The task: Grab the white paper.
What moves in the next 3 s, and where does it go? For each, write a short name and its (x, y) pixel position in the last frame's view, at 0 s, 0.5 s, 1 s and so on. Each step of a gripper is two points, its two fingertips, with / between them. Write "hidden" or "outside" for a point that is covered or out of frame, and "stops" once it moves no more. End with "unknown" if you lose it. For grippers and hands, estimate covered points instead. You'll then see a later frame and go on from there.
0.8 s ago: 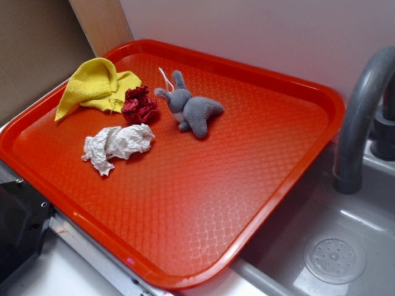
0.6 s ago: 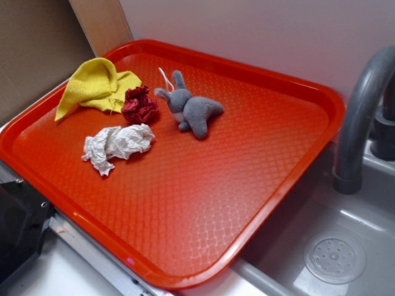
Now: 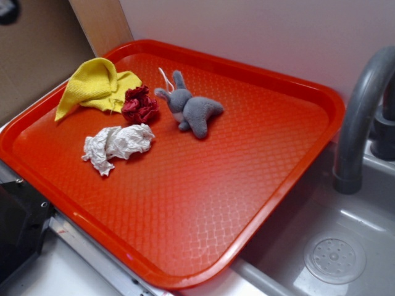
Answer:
crumpled white paper: (117, 145) (117, 145) (117, 145) (118, 144) (119, 138) (100, 88) (67, 9)
robot's right gripper: outside/(34, 15) (66, 64)/(101, 70) (90, 114)/(124, 128) (107, 139)/(138, 157) (115, 141)/(132, 152) (105, 75)/(114, 81) outside

